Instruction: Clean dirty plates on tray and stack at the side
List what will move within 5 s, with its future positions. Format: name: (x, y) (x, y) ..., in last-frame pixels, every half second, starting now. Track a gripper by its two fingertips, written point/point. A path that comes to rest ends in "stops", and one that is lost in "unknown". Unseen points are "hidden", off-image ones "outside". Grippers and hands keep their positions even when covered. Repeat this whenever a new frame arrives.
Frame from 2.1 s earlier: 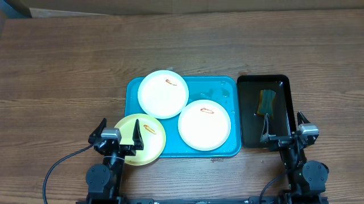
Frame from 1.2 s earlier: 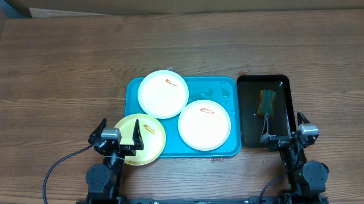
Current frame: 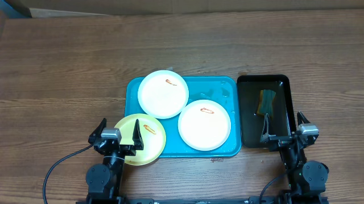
robot's left gripper: (106, 119)/(136, 120) (106, 119)/(136, 120) (106, 117)/(136, 119) (117, 102)/(147, 104) (149, 96)/(157, 94) (170, 131)/(184, 131) (175, 142)/(187, 140) (177, 143)/(186, 141) (178, 143)/(184, 142) (182, 134)/(183, 134) (174, 129)/(183, 130)
robot's right gripper: (267, 115)/(298, 113) (267, 115)/(298, 112) (268, 114)/(299, 112) (271, 95)/(304, 97) (255, 95)/(283, 100) (257, 97)/(282, 105) (258, 100)/(280, 107) (261, 96)/(284, 102) (261, 96)/(284, 103) (262, 99)/(285, 106) (262, 105)/(285, 112)

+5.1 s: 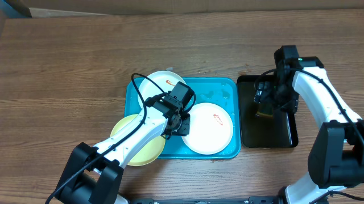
robot's right gripper: (261, 103)/(283, 110) (268, 115)/(271, 116) (262, 104)/(282, 109) (270, 112)/(271, 113) (267, 101)/(283, 105) (264, 102)/(283, 107) (265, 107)/(282, 111) (266, 107)/(281, 111) (266, 107)/(282, 111) (270, 108)/(272, 109) (265, 106)/(276, 109)

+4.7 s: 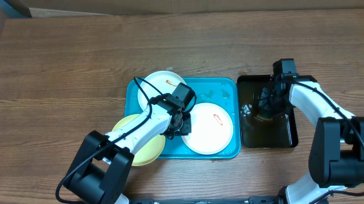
green and yellow sponge: (266, 108) (266, 108) (267, 103) (266, 105) (264, 104) (263, 105) (256, 105) (240, 109) (223, 112) (218, 112) (212, 113)
robot's left gripper: (176, 131)/(184, 130) (176, 131)/(184, 130) (179, 130)/(179, 130) (178, 125)/(179, 125) stops
robot's right gripper: (270, 108)/(272, 109) (269, 109)/(271, 109) (271, 102)/(271, 102) (269, 103)/(269, 103) (266, 102)/(266, 102) (268, 105)/(268, 105) (249, 103)/(249, 104) (217, 112)/(217, 112) (218, 111)/(218, 111) (223, 112)/(223, 112) (218, 115)/(218, 115)

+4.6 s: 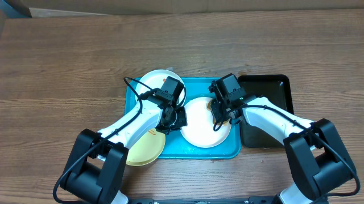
green and yellow sponge: (218, 112) (210, 113) (202, 115) (212, 105) (212, 108) (212, 110) (211, 116) (207, 119) (214, 102) (231, 96) (240, 95)
robot's right gripper: (222, 112)/(222, 112) (216, 118)/(216, 118) (204, 120)/(204, 120) (213, 109)/(213, 109) (216, 108)/(216, 108) (216, 109)/(216, 109) (214, 120)/(214, 120) (205, 126)/(206, 125) (227, 99)/(227, 99) (216, 101)/(216, 101) (221, 99)/(222, 99)

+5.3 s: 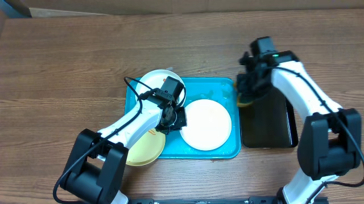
green and yellow sponge: (245, 95) (249, 98) (254, 101) (258, 103) (258, 104) (258, 105) (257, 105) (257, 106) (259, 106) (259, 106) (250, 104)
robot's right gripper: (246, 94)/(247, 94) (258, 104)/(269, 104) (254, 104)/(271, 104) (252, 97)/(269, 98) (251, 105)/(269, 106) (252, 112)/(267, 113) (251, 103)/(265, 104) (258, 104)/(258, 104) (262, 102)/(262, 102) (263, 103)/(263, 103) (268, 102)/(268, 102)

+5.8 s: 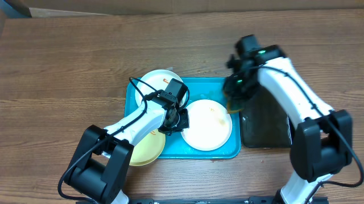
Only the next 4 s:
green and yellow sponge: (234, 101) (225, 107) (216, 114) (211, 119) (212, 121) (213, 123) (212, 117) (243, 100) (258, 108)
robot's right gripper: (229, 99)/(229, 99) (214, 107)/(215, 107) (216, 110)/(216, 110) (209, 125)/(209, 125) (215, 114)/(215, 114) (218, 121)/(218, 121) (204, 116)/(204, 116) (248, 96)/(248, 96) (258, 105)/(262, 105)

